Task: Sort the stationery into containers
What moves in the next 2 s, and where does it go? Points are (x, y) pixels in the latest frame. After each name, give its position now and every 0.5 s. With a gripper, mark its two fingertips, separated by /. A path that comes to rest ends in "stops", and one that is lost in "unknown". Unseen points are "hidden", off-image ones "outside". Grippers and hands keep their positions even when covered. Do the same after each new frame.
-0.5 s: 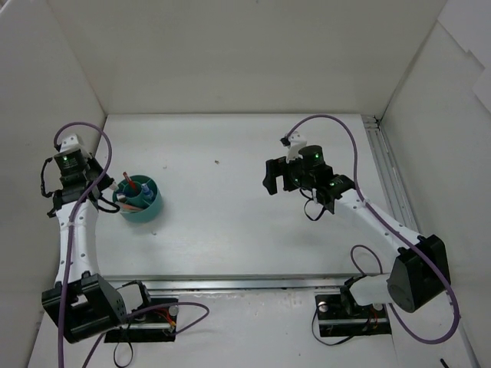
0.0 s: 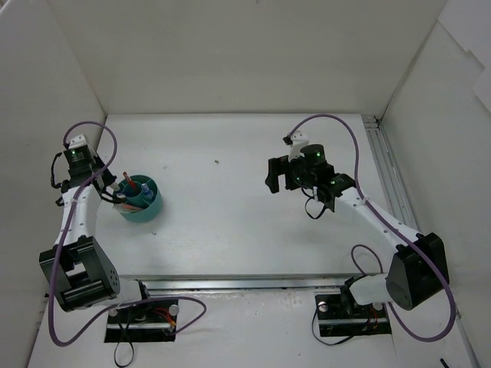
small white eraser: (114, 186) (117, 185) (120, 195) (124, 203) (126, 203)
red pen: (130, 182) (130, 182) (128, 184) (131, 185) (142, 182)
robot's left gripper: (107, 178)/(109, 177) (110, 177)/(112, 176) (113, 186)/(114, 185) (118, 203)/(120, 202) (104, 201)/(117, 190)

